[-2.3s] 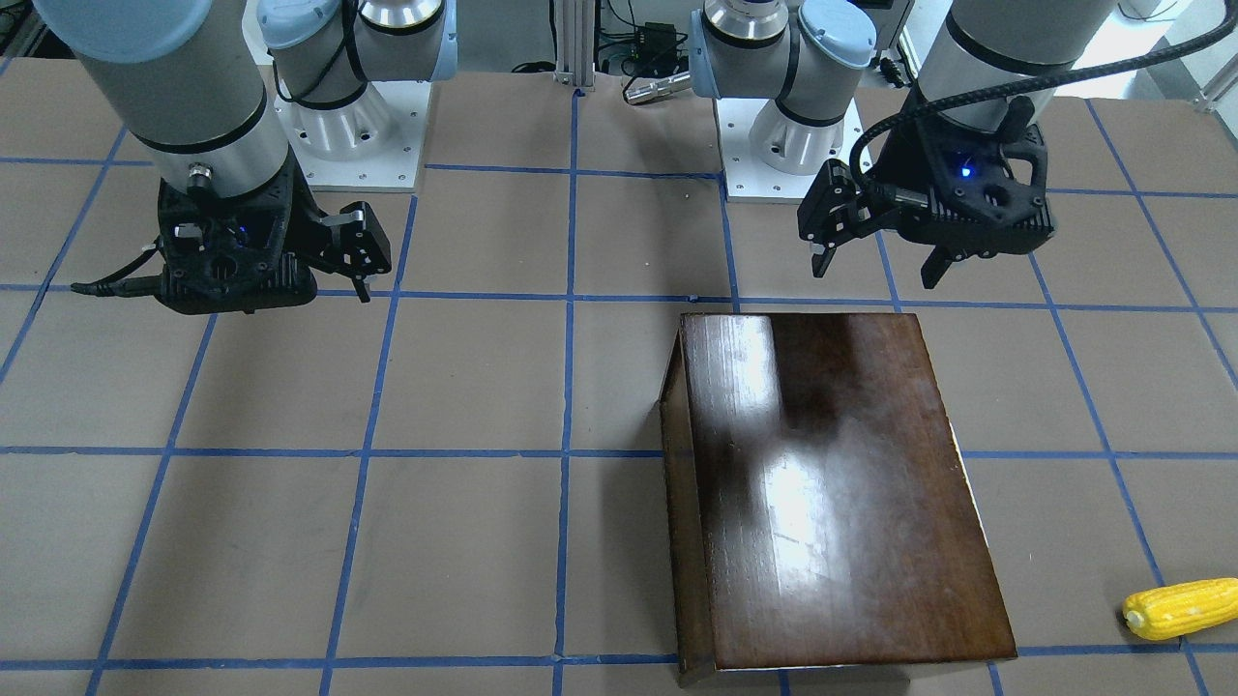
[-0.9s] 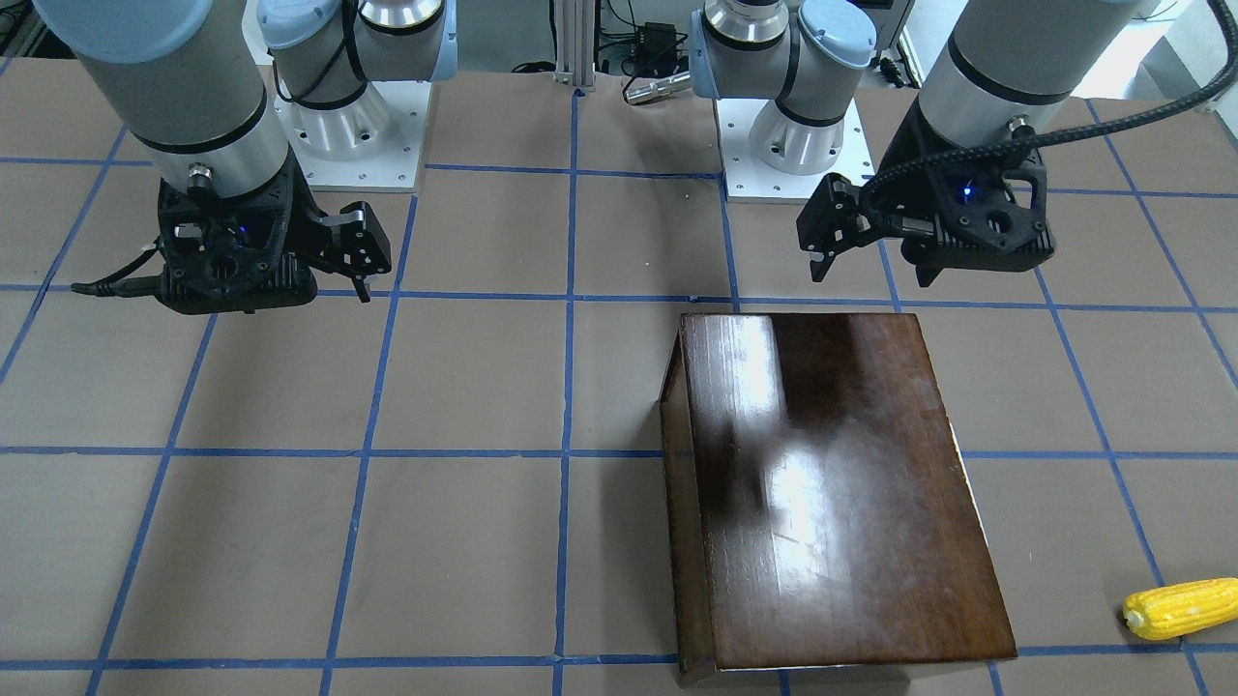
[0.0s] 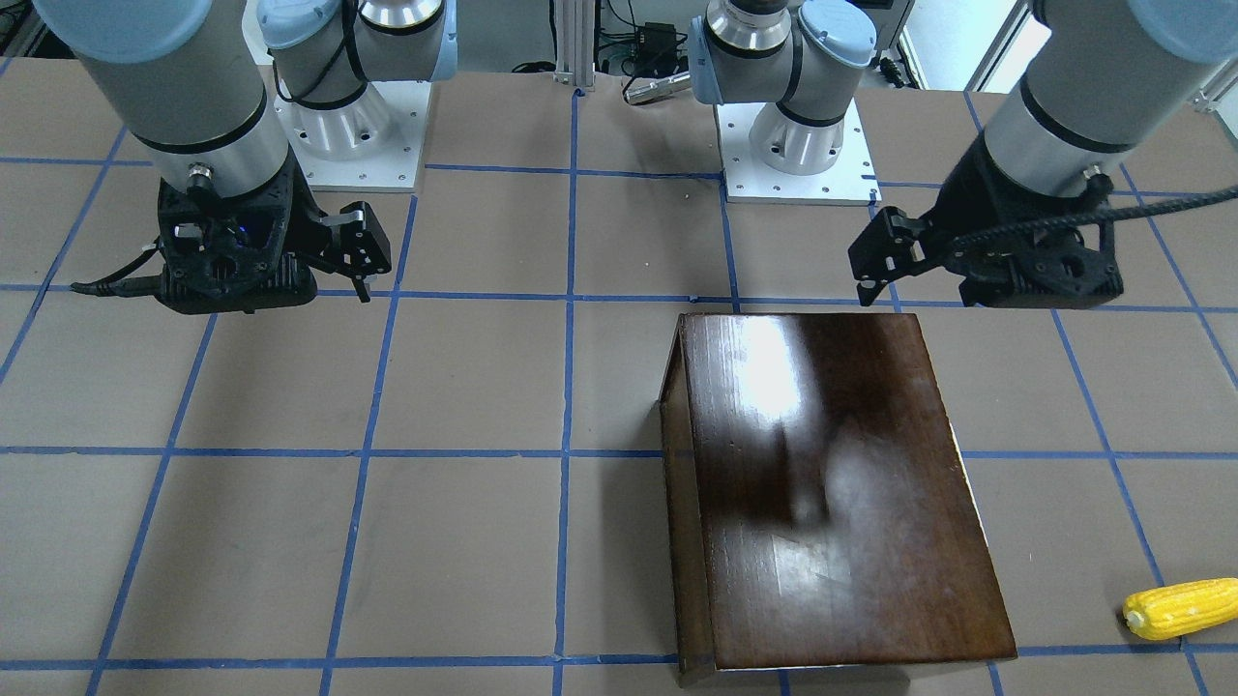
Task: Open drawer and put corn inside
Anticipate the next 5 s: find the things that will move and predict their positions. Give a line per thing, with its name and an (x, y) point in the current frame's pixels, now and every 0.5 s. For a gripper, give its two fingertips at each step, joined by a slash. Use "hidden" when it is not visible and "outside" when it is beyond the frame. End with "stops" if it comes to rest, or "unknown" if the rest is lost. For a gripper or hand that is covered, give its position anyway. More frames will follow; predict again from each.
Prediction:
robot's left gripper: (957, 298)/(864, 298) (1047, 361)/(963, 364) (1086, 426)/(1015, 423) (1059, 472)/(996, 461) (1032, 490)/(974, 478) (1021, 494)/(965, 483) (1011, 498)/(956, 487) (1001, 499)/(947, 489) (993, 497)/(940, 487) (996, 498)/(943, 488) (1003, 496)/(949, 487)

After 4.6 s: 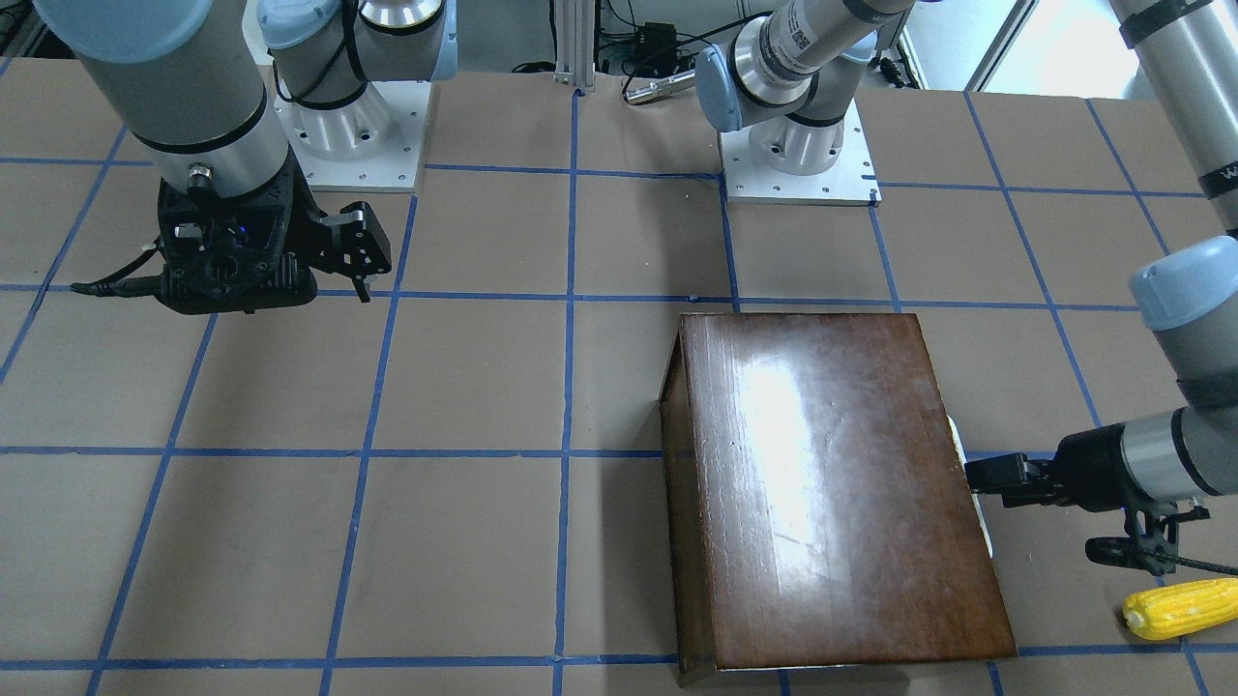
light wooden drawer with dark front: (855, 487) (859, 487) (864, 487) (873, 487) (890, 487) (913, 487) (932, 487) (951, 487) (967, 487) stops
robot's left gripper: (997, 498)/(944, 488) (1005, 496)/(951, 487) (1018, 496)/(962, 487) (1034, 498)/(975, 490) (1055, 496)/(996, 490) (1068, 495)/(1011, 490) (1086, 490)/(1030, 487) (1103, 486)/(1048, 485) (1117, 483)/(1061, 483) (1123, 480)/(1068, 481) (1135, 472)/(1078, 472)

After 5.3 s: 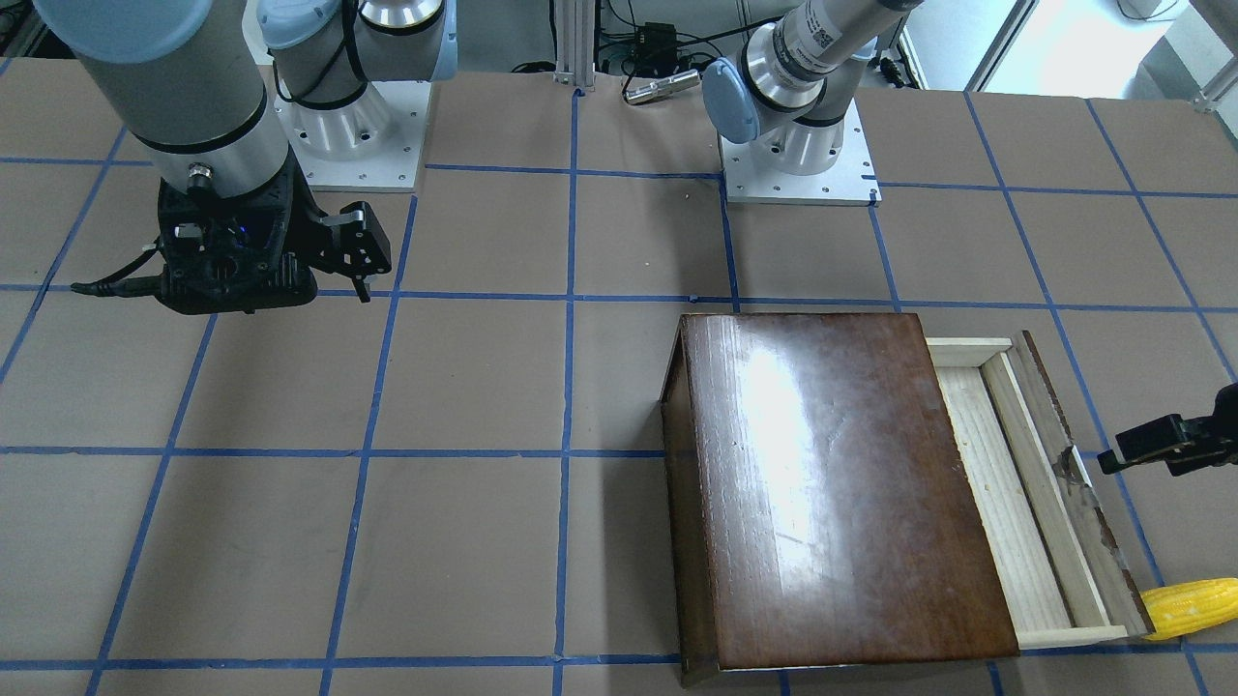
yellow corn cob: (1197, 607) (1197, 607) (1197, 607) (1197, 607) (1197, 607) (1197, 607) (1197, 604) (1197, 600) (1210, 580) (1229, 551) (1228, 513)
robot's left gripper: (1166, 470)/(1103, 467) outside/(1186, 470) outside/(1211, 490) outside/(1221, 539) outside/(1200, 560) (1222, 639)/(1178, 563) (1201, 633)/(1164, 564) (1189, 620)/(1168, 579) (1207, 616)/(1189, 583) outside outside

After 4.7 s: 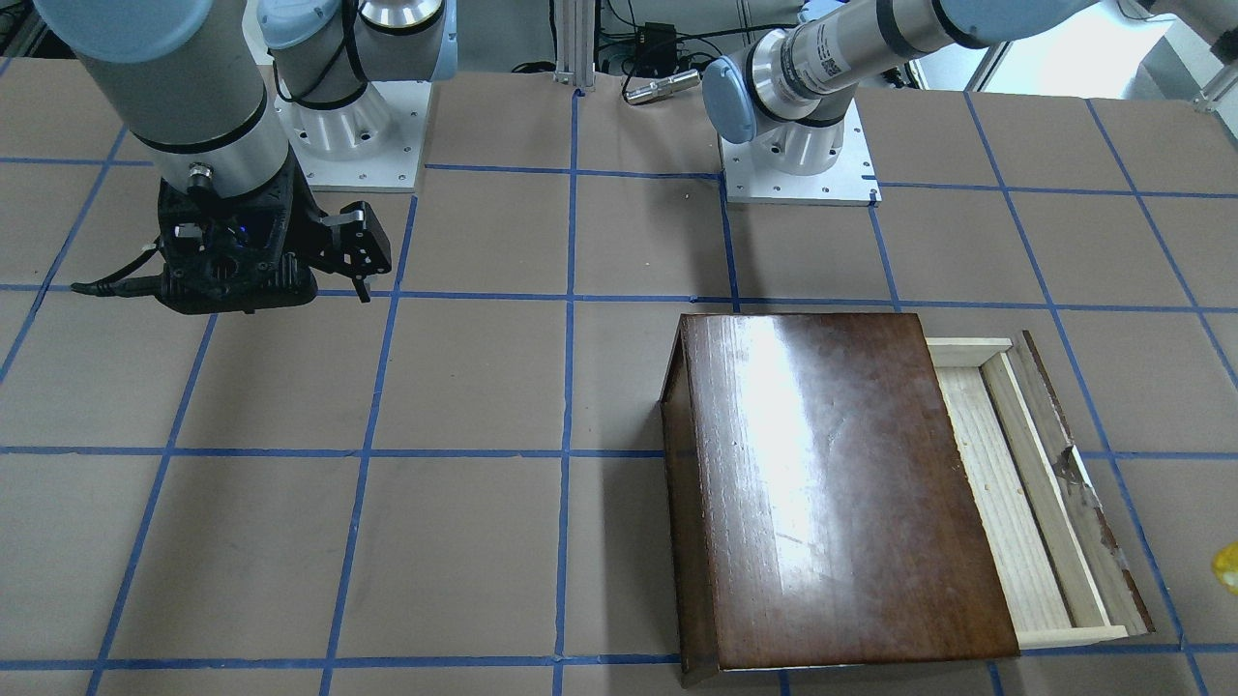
yellow corn cob: (1236, 537) (1220, 492) (1196, 450) (1129, 444) (1062, 437) (1046, 448) (1033, 460) (1025, 470) (1022, 478) stops
robot's left gripper: outside outside (1195, 459)/(1167, 456) (1096, 437)/(1073, 441) (1060, 446)/(1039, 449) (1046, 470)/(1024, 470) (1033, 477)/(1011, 478) (1040, 477)/(996, 477) (1072, 462)/(1001, 463) (1045, 422)/(962, 420) (946, 343)/(850, 336)

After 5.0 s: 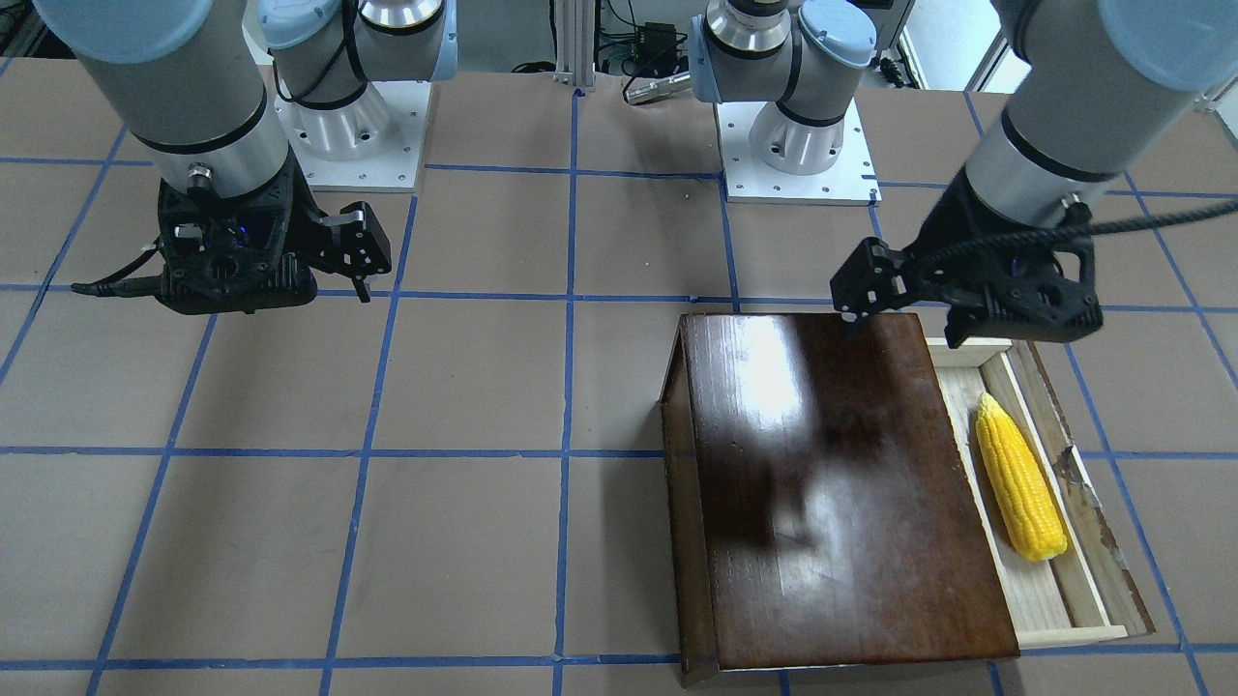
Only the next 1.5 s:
robot's left gripper: (945, 342)/(849, 335) (907, 290)/(811, 282) (905, 273)/(810, 265) (910, 269)/(816, 262)

